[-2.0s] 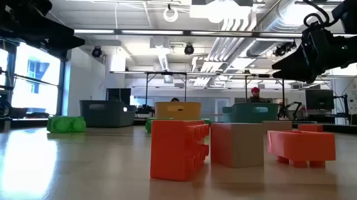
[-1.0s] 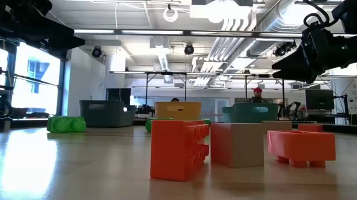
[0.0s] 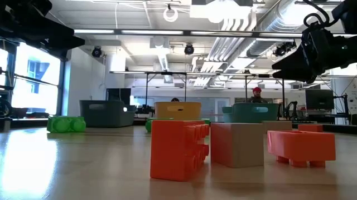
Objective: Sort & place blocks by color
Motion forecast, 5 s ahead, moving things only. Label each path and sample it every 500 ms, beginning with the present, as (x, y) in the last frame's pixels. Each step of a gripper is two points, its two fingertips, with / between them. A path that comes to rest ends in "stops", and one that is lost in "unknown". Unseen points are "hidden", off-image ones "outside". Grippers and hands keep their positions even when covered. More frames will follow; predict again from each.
robot's right gripper: (272, 68)/(272, 76) (272, 68)/(272, 76) (272, 68)/(272, 76) (272, 68)/(272, 76) (271, 68)/(272, 76) (272, 68)/(272, 76) (271, 67)/(272, 75) (268, 49)/(270, 61) (270, 29)/(270, 41) (265, 29)/(267, 36) (267, 62)/(267, 64)

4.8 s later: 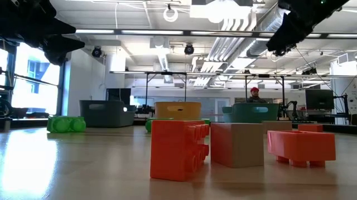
rectangular wooden block: (277, 127) (277, 127) (277, 127) (277, 127) (277, 127) (264, 108) (246, 85) (243, 89) (245, 100) hidden hidden
robot's left gripper: (85, 45)/(78, 33) (85, 45)/(78, 33) (85, 45)/(78, 33) (84, 50)/(77, 39) (84, 50)/(77, 39) (86, 52)/(82, 42) (92, 49)/(91, 39) (91, 65)/(95, 59) (80, 85)/(85, 80) (66, 102)/(72, 98) (61, 112)/(68, 110)
robot's right gripper: (266, 49)/(268, 53) (267, 80)/(265, 81) (272, 113)/(269, 109) (279, 128)/(275, 123) (282, 134)/(280, 131) (270, 117)/(270, 116) (240, 85)/(243, 84) (243, 92)/(246, 92) (246, 112)/(250, 112) (243, 114)/(248, 113) (242, 114)/(249, 113)

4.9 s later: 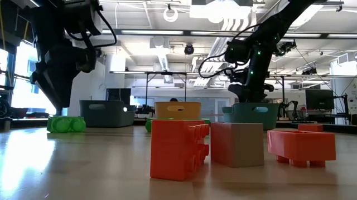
green toy brick: (66, 124) (66, 124) (67, 124) (68, 124) (76, 111) (91, 92) (106, 76) (107, 86) (110, 98) hidden hidden
robot's left gripper: (62, 110)/(68, 108) (65, 118)/(72, 117) (63, 128)/(69, 130) (63, 130)/(66, 131) (73, 119)/(75, 119) (93, 90)/(97, 89) (105, 81)/(110, 80) (105, 91)/(110, 90) (107, 102)/(112, 102) (106, 112)/(112, 112) (105, 114)/(112, 114)
robot's right gripper: (242, 114)/(249, 113) (242, 114)/(249, 113) (242, 114)/(249, 113) (242, 114)/(250, 112) (237, 100)/(245, 99) (232, 93)/(237, 94) (234, 84)/(235, 89) (233, 70)/(230, 78) (258, 57)/(247, 69) (273, 12)/(253, 37) (308, 52)/(276, 72)

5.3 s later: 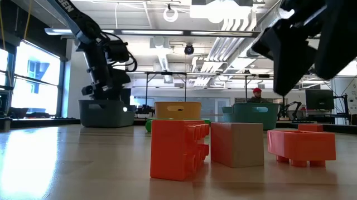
red toy brick: (301, 148) (301, 148) (301, 148) (277, 132) (232, 97) (203, 77) (190, 79) (182, 86) (180, 88) hidden hidden
robot's left gripper: (108, 110)/(117, 108) (119, 95)/(126, 92) (113, 81)/(118, 76) (105, 74)/(105, 67) (95, 68)/(89, 59) (89, 65)/(78, 57) (78, 63)/(64, 55) (72, 61)/(55, 52) (64, 58)/(45, 48) (49, 54)/(25, 41) (15, 61)/outside
robot's right gripper: (315, 82)/(279, 95) (318, 129)/(279, 130) (312, 155)/(279, 150) (292, 150)/(277, 148) (230, 100)/(226, 99) (197, 76)/(197, 74) (191, 84)/(191, 82) (180, 85)/(182, 84) (177, 99)/(180, 99) (181, 109)/(184, 109) (180, 110)/(186, 109)

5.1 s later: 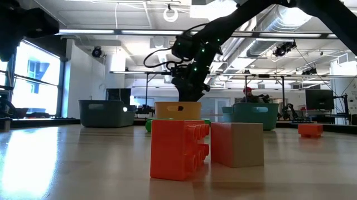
green toy brick: hidden hidden hidden hidden hidden (6, 112) (23, 97) (62, 97) (95, 91) (110, 91) hidden
robot's left gripper: (9, 64)/outside outside outside outside outside outside (16, 103)/(16, 103) (58, 102)/(58, 102) (98, 92)/(98, 92) (114, 92)/(114, 92) (106, 101)/(106, 101)
robot's right gripper: (180, 110)/(186, 109) (172, 84)/(179, 85) (173, 69)/(180, 71) (174, 70)/(181, 71) (186, 67)/(190, 68) (192, 55)/(194, 58) (194, 48)/(194, 51) (199, 48)/(198, 50) (212, 41)/(211, 43) (210, 39)/(210, 41) (208, 46)/(208, 50)

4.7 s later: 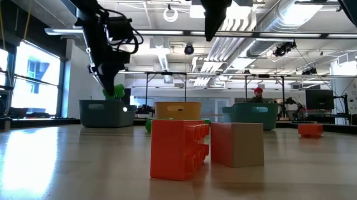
long red toy brick: (179, 149) (179, 149) (179, 149) (179, 149) (179, 149) (179, 149) (181, 149) (180, 148) (180, 143) (180, 137) (188, 101)
wooden cube: (237, 145) (237, 145) (237, 145) (237, 145) (237, 145) (237, 145) (243, 145) (245, 146) (247, 146) stops
robot's left gripper: (110, 94)/(110, 94) (106, 101)/(106, 102) (106, 101)/(109, 102) (105, 93)/(108, 93) (106, 75)/(108, 71) (91, 66)/(92, 62) stops
robot's right gripper: (207, 38)/(209, 41) (213, 61)/(211, 63) (205, 68)/(198, 76) (207, 35)/(184, 54) outside/(165, 23) (206, 63)/(167, 76) (217, 122)/(173, 123) (206, 143)/(166, 139) (194, 145)/(181, 143) (187, 131)/(180, 131) (182, 89)/(182, 88)

